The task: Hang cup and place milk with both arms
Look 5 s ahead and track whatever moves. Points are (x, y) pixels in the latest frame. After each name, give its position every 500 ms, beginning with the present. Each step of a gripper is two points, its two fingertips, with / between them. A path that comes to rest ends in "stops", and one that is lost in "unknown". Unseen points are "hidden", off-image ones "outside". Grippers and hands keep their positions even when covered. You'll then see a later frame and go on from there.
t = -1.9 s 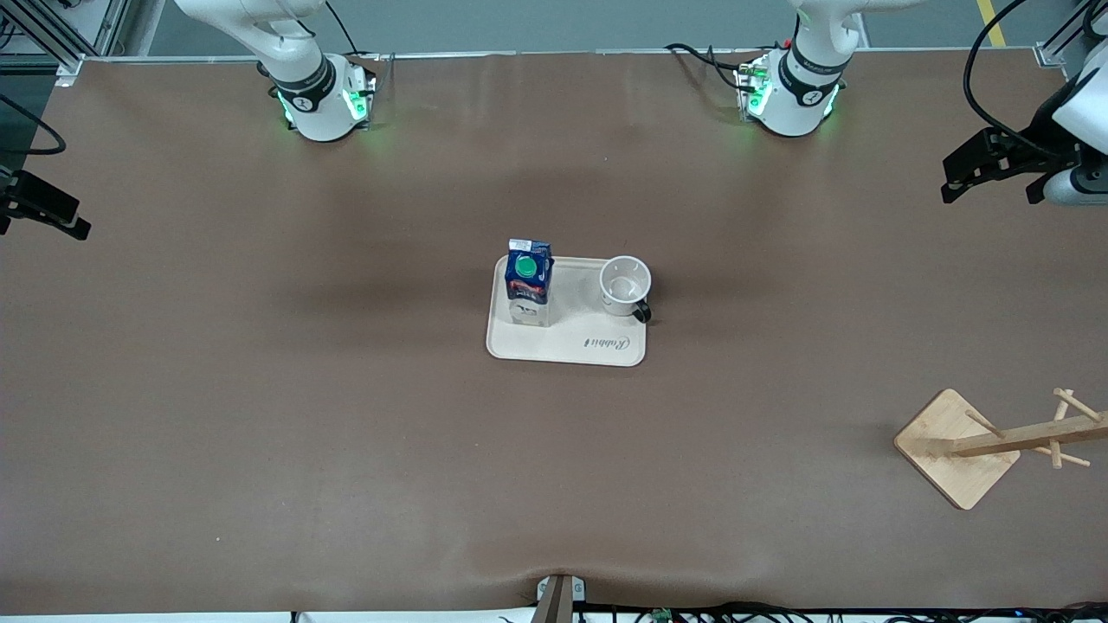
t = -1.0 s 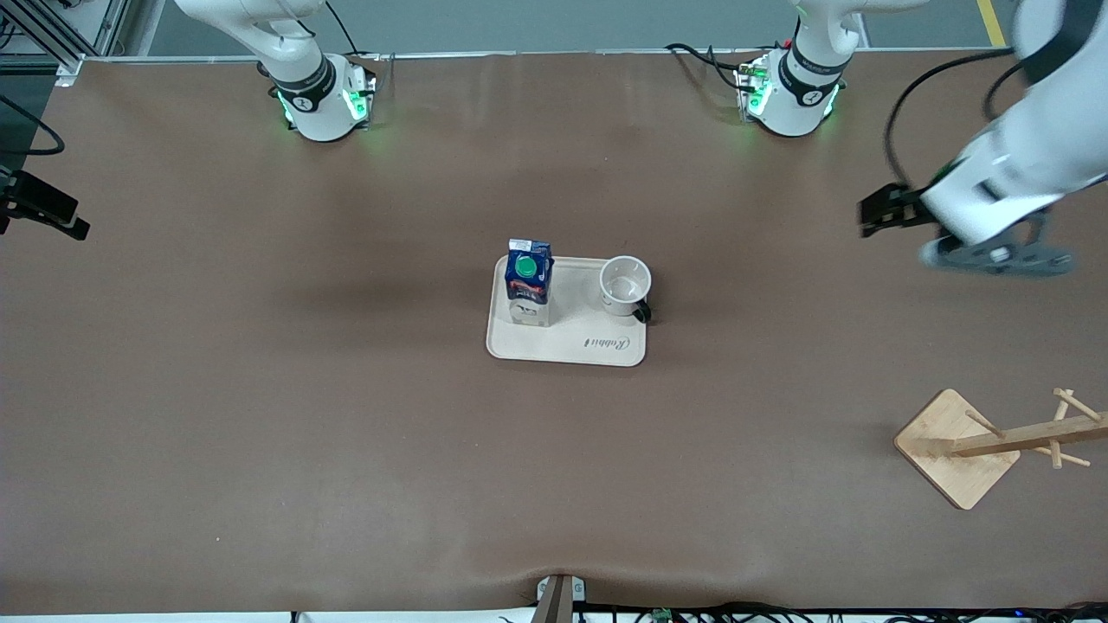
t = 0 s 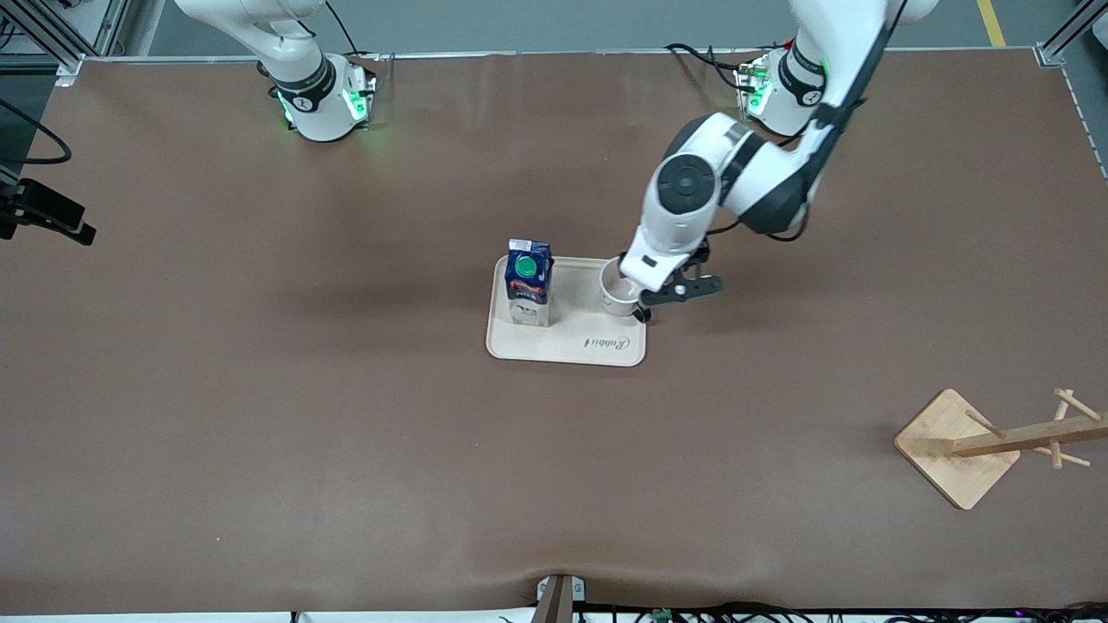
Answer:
white smiley mug: (625, 287) (625, 287) (614, 293) (646, 314) (770, 318) (900, 327) (941, 336) (981, 344) (1018, 352) (1034, 356) (1040, 388)
blue milk carton: (528, 282) (528, 282) (528, 282) (528, 282) (528, 282) (528, 282) (528, 282) (528, 282) (526, 283) (514, 286) (447, 295)
robot's left gripper: (638, 274)/(684, 265) (622, 282)/(651, 272) (628, 282)/(631, 281) (665, 302)/(669, 301) (805, 308)/(809, 307) (938, 319)/(943, 319) (1041, 323)/(1046, 323) (1040, 343)/(1045, 343) (1056, 348)/(1061, 348) (1074, 354)/(1079, 354) (1081, 359)/(1090, 360)
robot's right gripper: (14, 232)/(89, 238) (24, 238)/(96, 243) (33, 244)/(105, 249) (68, 261)/(137, 264) (152, 270)/(216, 267) (273, 279)/(330, 282) (396, 265)/(451, 275) (473, 261)/(524, 274) (502, 260)/(551, 271) (508, 265)/(546, 274) (429, 271)/(469, 287)

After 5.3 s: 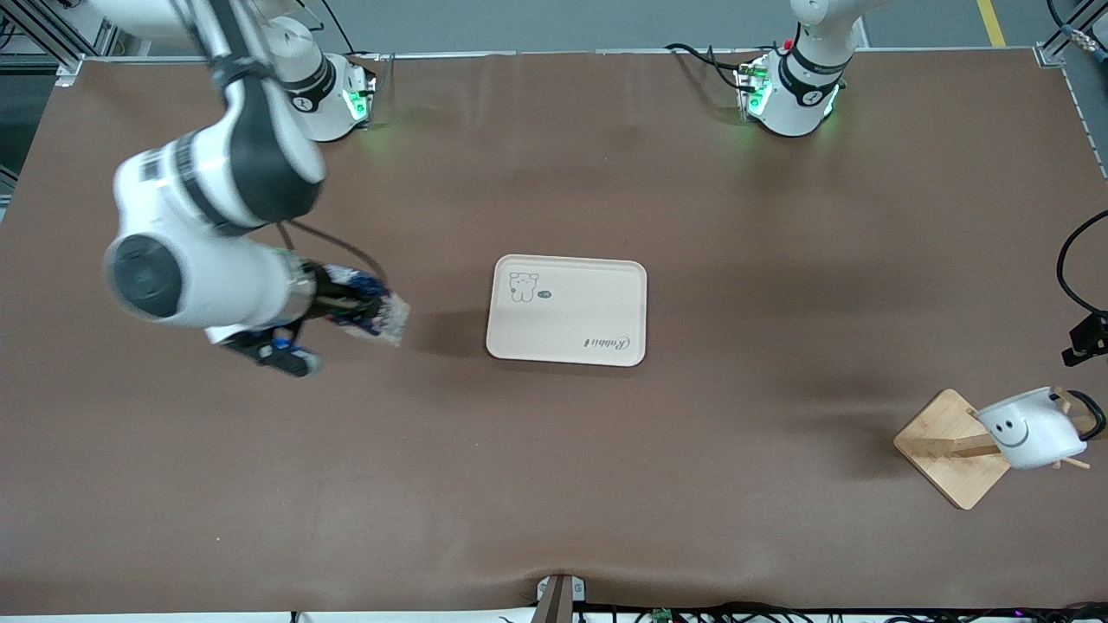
white smiley mug: (1037, 427) (1039, 414) (1040, 400) (1041, 398) (1041, 398) (1039, 401) (1037, 407) (1036, 412) (1037, 408) stops
blue milk carton: (365, 306) (297, 314) (229, 321) (225, 315) (231, 307) stops
robot's left gripper: (1068, 360)/outside (1027, 343)/(1092, 342) (986, 295)/(1056, 287) (979, 267)/(1053, 260) (951, 234)/(1030, 230) (948, 215)/(1024, 211) (937, 214)/(1012, 212) stops
robot's right gripper: (339, 286)/(377, 300) (213, 309)/(251, 316) (182, 309)/(216, 315) (196, 305)/(228, 311) (185, 302)/(229, 310) (185, 302)/(229, 310) (145, 322)/(194, 328) (94, 339)/(151, 340) (21, 300)/(87, 300) (7, 209)/(75, 207) (17, 193)/(88, 191)

